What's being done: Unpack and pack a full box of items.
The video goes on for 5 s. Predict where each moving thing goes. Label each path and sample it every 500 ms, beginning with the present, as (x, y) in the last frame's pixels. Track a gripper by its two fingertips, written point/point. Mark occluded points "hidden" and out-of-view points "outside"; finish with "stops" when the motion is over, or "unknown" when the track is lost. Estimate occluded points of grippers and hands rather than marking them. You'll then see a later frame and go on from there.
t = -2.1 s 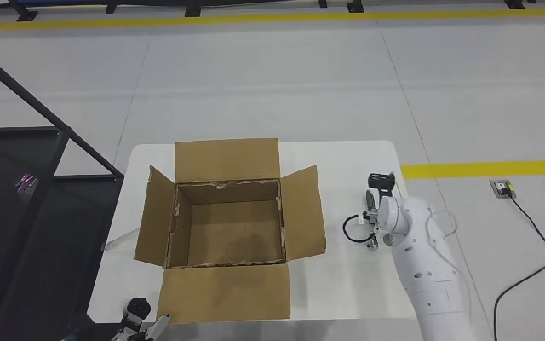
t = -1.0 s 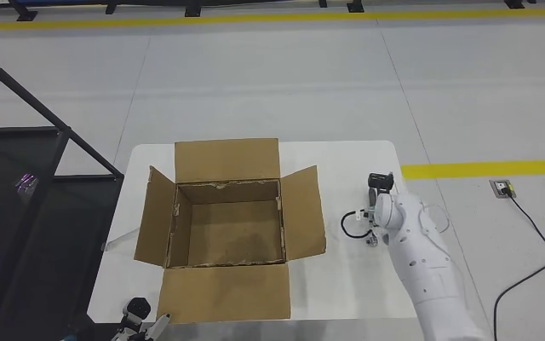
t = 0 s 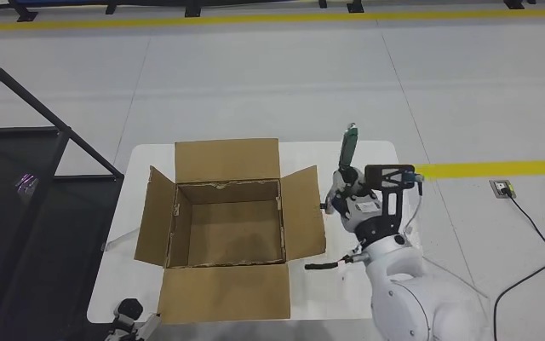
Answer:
green-handled ratchet wrench: (344, 164) (251, 163) (233, 196) (235, 203) (241, 220) (243, 223) (245, 225) (245, 226) (246, 227) hidden (246, 227)
robot's left gripper: (131, 301)/(158, 318) (122, 303)/(147, 320) stops
robot's right gripper: (335, 172)/(336, 172) (239, 165)/(240, 165) (228, 189)/(229, 188) (230, 199)/(231, 198) (231, 221)/(232, 221) (236, 233)/(238, 232) (215, 239)/(245, 205) (189, 229)/(222, 189) (180, 214)/(226, 182) (180, 213)/(226, 182) (282, 185)/(346, 176)

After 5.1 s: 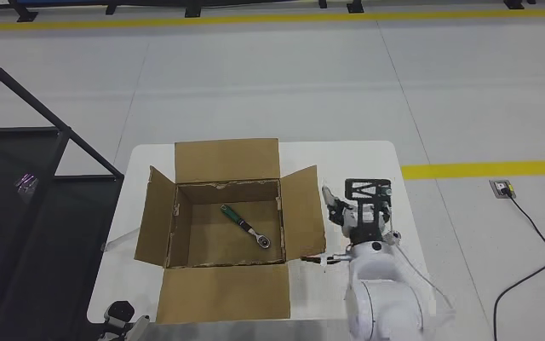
robot's left gripper: (122, 303)/(147, 320) (122, 303)/(147, 321) (122, 303)/(147, 320) (122, 303)/(147, 320) (117, 304)/(143, 321) (113, 305)/(138, 321) (113, 305)/(138, 321) (113, 305)/(138, 321) (90, 300)/(124, 314) (104, 284)/(133, 300) (100, 276)/(130, 285)
robot's right gripper: (317, 190)/(382, 190) (372, 223)/(422, 237) (375, 230)/(414, 245) (390, 206)/(400, 209) (267, 166)/(278, 160) (221, 217)/(227, 209) (225, 238)/(231, 231) (216, 253)/(238, 223) (184, 227)/(219, 190) (185, 231)/(234, 185) (190, 225)/(241, 181)

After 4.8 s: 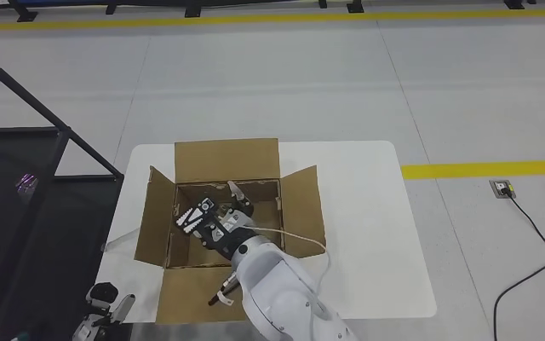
robot's left gripper: (104, 285)/(132, 299) (94, 253)/(116, 266) (158, 239)/(178, 264) (195, 242)/(222, 261) (190, 238)/(215, 256) (112, 248)/(125, 256) (147, 284)/(157, 307) (169, 304)/outside (173, 307)/outside (169, 300)/outside (167, 286)/(157, 322)
robot's right gripper: (187, 230)/(236, 184) (190, 228)/(251, 177) (272, 236)/(313, 198) (308, 218)/(332, 211) (270, 257)/(282, 221) (216, 245)/(242, 210) (301, 203)/(335, 188) (268, 229)/(298, 209) (228, 226)/(256, 212) (229, 220)/(261, 211) (224, 218)/(251, 187)

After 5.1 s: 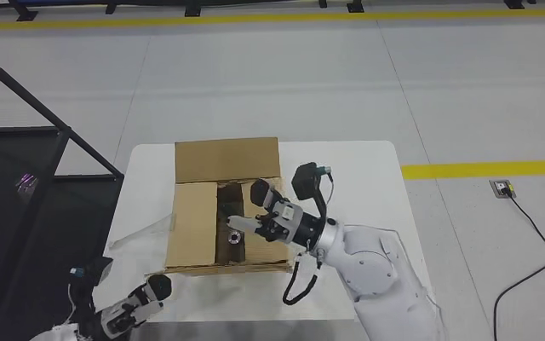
robot's left gripper: (168, 279)/(158, 308) (184, 256)/(193, 265) (192, 256)/(209, 261) (181, 271)/(187, 291) (185, 247)/(178, 261) (199, 234)/(199, 237) (198, 234)/(199, 235) (195, 231)/(201, 227) (200, 228)/(209, 224) (199, 223)/(209, 220) (156, 220)/(164, 216)
robot's right gripper: (228, 225)/(254, 186) (237, 220)/(266, 186) (256, 164)/(287, 163) (267, 156)/(296, 157) (264, 154)/(293, 155) (275, 145)/(302, 155) (272, 143)/(287, 156) (281, 146)/(281, 149) (265, 173)/(270, 179) (258, 194)/(265, 201) (263, 195)/(268, 206)

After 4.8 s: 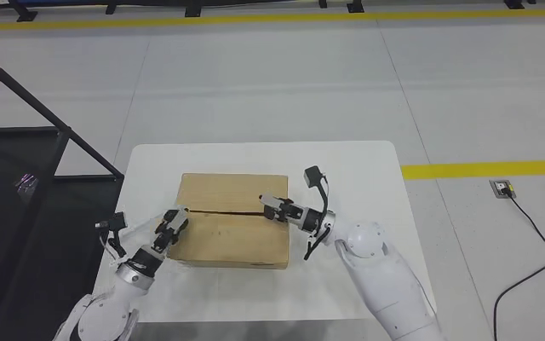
clear packing tape strip: (146, 224) (145, 224) (147, 228) (149, 230) (148, 229) (141, 224) (106, 217) (123, 204) (171, 196) (202, 200) (232, 204)
robot's left gripper: (179, 214)/(186, 211) (154, 233)/(164, 227) (172, 241)/(182, 240) (163, 244)/(167, 230) (167, 234)/(163, 209) (159, 222)/(149, 200) (141, 213)/(136, 201) (145, 206)/(150, 203) (168, 202)/(182, 201) (187, 206)/(209, 209) (181, 202)/(196, 204)
robot's right gripper: (261, 197)/(266, 206) (264, 196)/(268, 209) (259, 197)/(264, 206) (261, 199)/(268, 209) (261, 194)/(269, 205) (262, 193)/(270, 205) (261, 193)/(270, 204) (265, 194)/(272, 202) (286, 213)/(285, 201) (294, 219)/(291, 203) (288, 211)/(291, 198)

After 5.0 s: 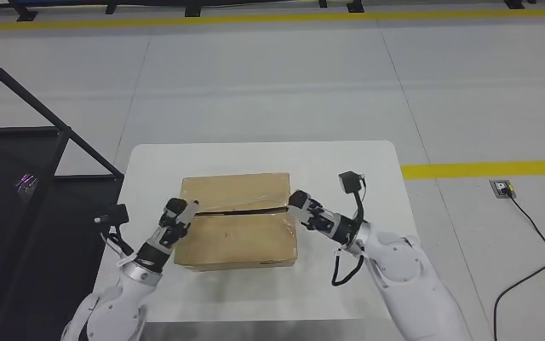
robot's left gripper: (181, 202)/(196, 204) (137, 218)/(138, 214) (136, 221)/(138, 217) (139, 221)/(142, 217) (142, 222)/(146, 217) (142, 223)/(148, 220) (145, 226)/(153, 223) stops
robot's right gripper: (288, 211)/(291, 198) (261, 180)/(284, 176) (254, 201)/(270, 190) (270, 190)/(277, 172) (263, 206)/(275, 179) (261, 216)/(278, 181) (262, 214)/(279, 171) (260, 204)/(267, 181) (259, 203)/(263, 189) (252, 197)/(252, 196) (247, 209)/(247, 208)

